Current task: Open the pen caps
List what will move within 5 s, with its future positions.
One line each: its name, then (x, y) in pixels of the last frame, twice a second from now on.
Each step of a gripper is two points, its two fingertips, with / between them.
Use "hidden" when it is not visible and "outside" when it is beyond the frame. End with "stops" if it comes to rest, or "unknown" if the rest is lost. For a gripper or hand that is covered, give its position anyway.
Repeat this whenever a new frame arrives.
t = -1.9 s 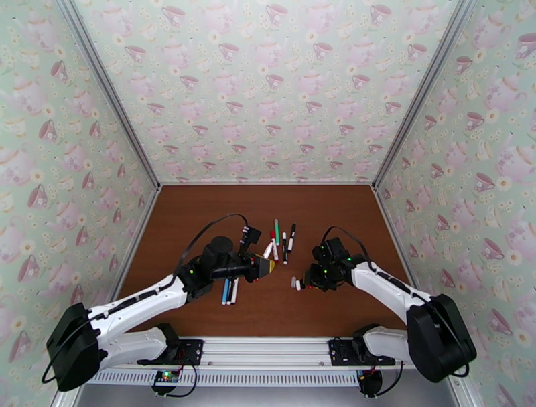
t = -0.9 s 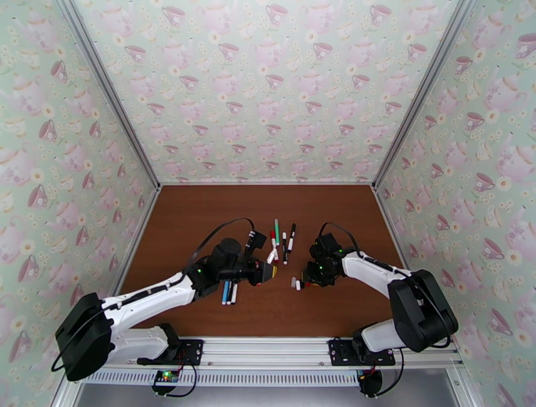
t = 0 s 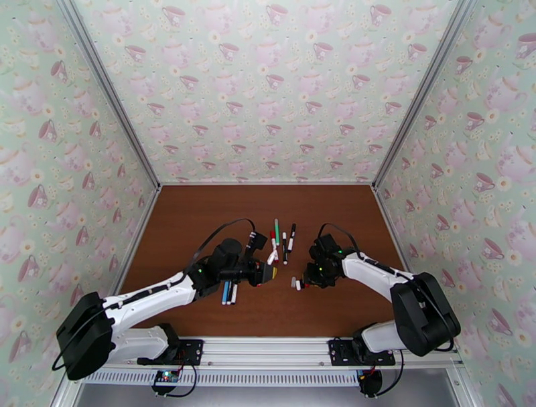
white marker with red end: (268, 266) (262, 273) (258, 276) hidden hidden (240, 289) stops
left gripper: (277, 271)/(273, 268) (271, 278)/(267, 274) (262, 285)/(258, 282) (252, 290)/(248, 288) (246, 290)/(241, 289) (245, 290)/(239, 289) (253, 282)/(245, 280) (263, 272)/(252, 268) (261, 260)/(239, 255) stops
right gripper: (304, 279)/(313, 281) (301, 272)/(309, 273) (296, 265)/(304, 266) (293, 261)/(300, 263) (293, 261)/(300, 263) (292, 262)/(300, 264) (294, 260)/(302, 261) (296, 257)/(304, 258) (291, 238)/(301, 240) (291, 225)/(302, 227) (291, 223)/(301, 226)

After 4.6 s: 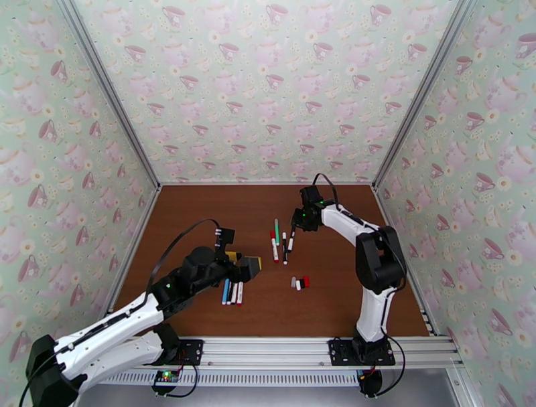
black and white marker: (291, 240) (291, 240) (291, 240) (292, 239) (296, 236) (291, 240) (286, 246) (278, 249) (277, 249) (277, 254) (277, 259)
black marker cap: (294, 228) (294, 228) (294, 228) (295, 227) (298, 223) (294, 226) (289, 230) (283, 233) (283, 233) (285, 237) (286, 240)
left gripper: (260, 264)/(236, 257) (261, 264)/(237, 258) (262, 265)/(237, 259) (263, 265)/(239, 259) (267, 263)/(244, 258) (276, 256)/(254, 253) (284, 248)/(264, 246) (286, 246)/(266, 245) (285, 248)/(269, 245) (286, 255)/(274, 251) (287, 262)/(280, 257)
right gripper: (291, 223)/(302, 225) (291, 224)/(300, 226) (291, 225)/(298, 226) (291, 224)/(297, 226) (294, 220)/(299, 221) (290, 221)/(295, 223) (284, 226)/(288, 229) (279, 228)/(283, 230) stops

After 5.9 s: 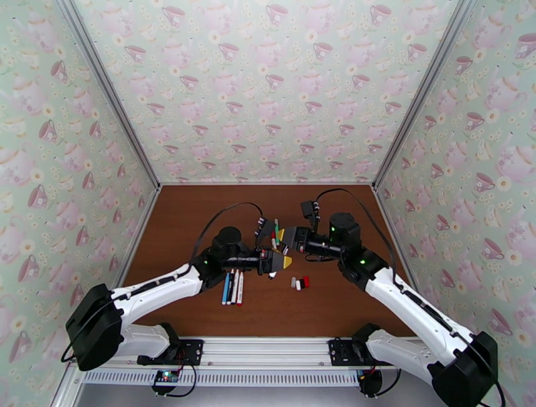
black and white marker: (281, 258) (280, 259) (279, 260) (279, 260) (280, 263) (283, 265) (284, 280) (270, 265) stops
black marker cap: (289, 241) (289, 242) (289, 243) (289, 243) (290, 245) (293, 249) (306, 229) (309, 249) (313, 268) (315, 281) (314, 283)
left gripper: (291, 260)/(284, 255) (291, 262)/(283, 257) (291, 263)/(283, 258) (291, 263)/(283, 258) (291, 265)/(284, 260) (294, 267)/(287, 262) (294, 284)/(289, 279) (279, 267)/(275, 265) stops
right gripper: (277, 233)/(282, 236) (278, 233)/(283, 237) (278, 234)/(283, 237) (277, 234)/(282, 237) (278, 236)/(283, 240) (283, 240)/(287, 243) (296, 222)/(300, 224) (303, 244)/(307, 246) (307, 263)/(313, 265) (310, 275)/(316, 277) (310, 276)/(316, 278)

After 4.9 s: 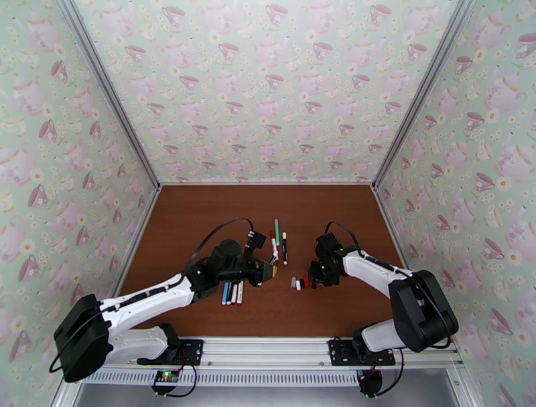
black and white marker: (268, 268) (269, 269) (269, 269) (269, 269) (266, 273) hidden hidden hidden (250, 283) (247, 284) (245, 285)
left gripper: (276, 270)/(272, 268) (277, 271)/(273, 269) (277, 271)/(273, 269) (277, 271)/(273, 269) (274, 276)/(269, 273) (268, 282)/(263, 279) (261, 287)/(256, 286) (255, 286)/(250, 285) (252, 286)/(247, 285) (249, 285)/(244, 284) (249, 286)/(243, 285)
right gripper: (310, 276)/(316, 278) (310, 276)/(317, 277) (308, 276)/(317, 278) (307, 276)/(316, 277) (304, 270)/(312, 272) (298, 264)/(306, 266) (291, 259)/(300, 261) (292, 262)/(301, 265) stops

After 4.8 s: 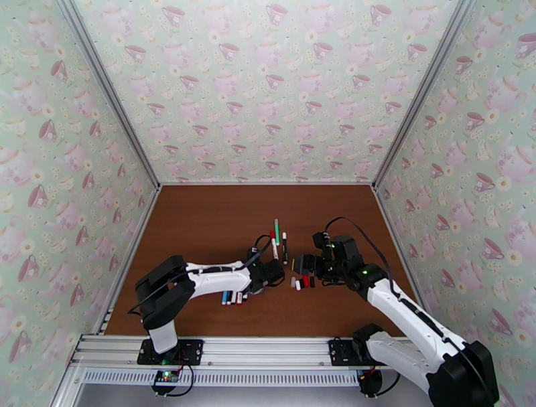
white marker with red end: (275, 248) (275, 248) (275, 248) (275, 248) (275, 248) (274, 248) (273, 247) (267, 249) (265, 253) (272, 260) (279, 268)
red marker cap: (272, 234) (272, 234) (272, 234) (272, 234) hidden hidden hidden hidden (268, 237) (276, 244) (285, 250)
left gripper: (249, 285)/(244, 284) (249, 287)/(241, 286) (257, 273)/(248, 272) (265, 259)/(254, 257) (275, 253)/(264, 252) (278, 250)/(269, 249) (276, 248)/(271, 248) (271, 250)/(265, 249) (269, 255)/(264, 253) (275, 263)/(271, 261) (281, 270)/(277, 269)
right gripper: (292, 264)/(301, 266) (292, 264)/(301, 266) (293, 263)/(302, 266) (295, 262)/(303, 265) (296, 262)/(304, 264) (296, 261)/(305, 264) (296, 261)/(305, 264) (296, 261)/(305, 264) (293, 256)/(310, 265) (287, 248)/(304, 260) (281, 240)/(297, 255)

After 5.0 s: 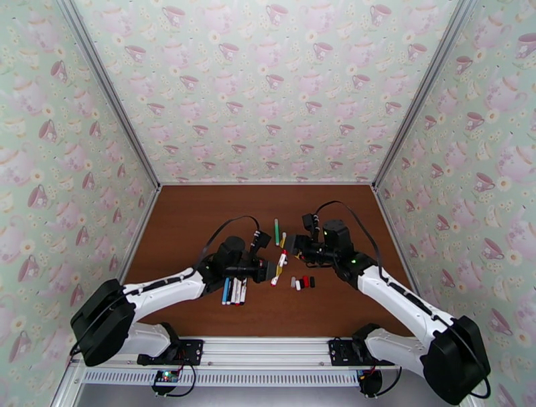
white marker with red end: (279, 268) (280, 270) (279, 270) (279, 270) (277, 266) (276, 265) (276, 270) (276, 274) (267, 270) (261, 265) (263, 267)
red marker cap: (285, 250) (286, 252) (286, 252) (286, 252) (284, 248) (285, 245) (291, 242) (297, 240) (303, 246) (310, 270) (320, 275)
left gripper: (281, 270)/(277, 269) (282, 274)/(278, 271) (281, 273)/(277, 270) (281, 273)/(277, 270) (284, 268)/(279, 265) (285, 268)/(280, 264) (284, 273)/(279, 269) (283, 279)/(279, 275) (276, 273)/(271, 270) (271, 267)/(267, 265) (272, 269)/(268, 266)
right gripper: (281, 240)/(297, 255) (277, 243)/(292, 254) (278, 246)/(287, 252) (278, 246)/(284, 250) (277, 243)/(282, 246) (278, 239)/(283, 242) (284, 236)/(288, 239) (290, 234)/(294, 236) (297, 240)/(301, 243) (305, 266)/(310, 268) (316, 270)/(321, 271)

